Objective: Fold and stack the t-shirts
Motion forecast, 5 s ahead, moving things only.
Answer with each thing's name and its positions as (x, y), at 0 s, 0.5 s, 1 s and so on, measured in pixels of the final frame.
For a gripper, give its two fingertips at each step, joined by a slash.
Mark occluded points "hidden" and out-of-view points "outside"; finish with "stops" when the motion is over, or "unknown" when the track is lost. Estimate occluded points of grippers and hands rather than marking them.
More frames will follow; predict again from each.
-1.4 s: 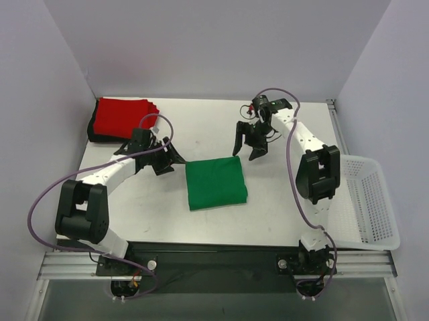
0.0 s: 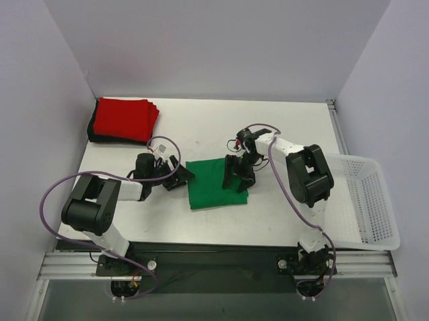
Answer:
folded green t-shirt: (217, 183) (207, 178) (197, 171) (186, 165) (171, 142) (158, 119) (148, 113) (138, 112) (131, 113) (127, 117) (125, 118)
robot's left gripper: (185, 182)/(194, 176) (196, 180)/(204, 175) (199, 178)/(199, 178) (175, 153)/(175, 153) (159, 126)/(159, 126) (152, 98)/(152, 98) (136, 98)/(136, 98) (130, 97)/(130, 97) (119, 96)/(119, 96) (107, 100)/(112, 100) (90, 108)/(110, 104)
robot's right gripper: (224, 187)/(239, 191) (224, 187)/(239, 191) (223, 187)/(238, 191) (230, 187)/(246, 191) (236, 196)/(252, 200) (236, 198)/(253, 202) (235, 199)/(251, 203) (233, 201)/(250, 205) (232, 203)/(249, 206) (232, 203)/(248, 206) (232, 196)/(249, 199)

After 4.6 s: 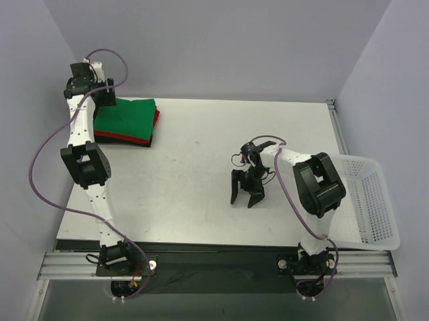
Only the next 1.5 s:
robot's left gripper: (100, 104)/(115, 103) (88, 106)/(110, 102) (137, 128)/(160, 128) (163, 164)/(186, 165)
robot's right gripper: (232, 203)/(248, 206) (232, 192)/(249, 195) (238, 181)/(256, 183) (239, 178)/(257, 179)

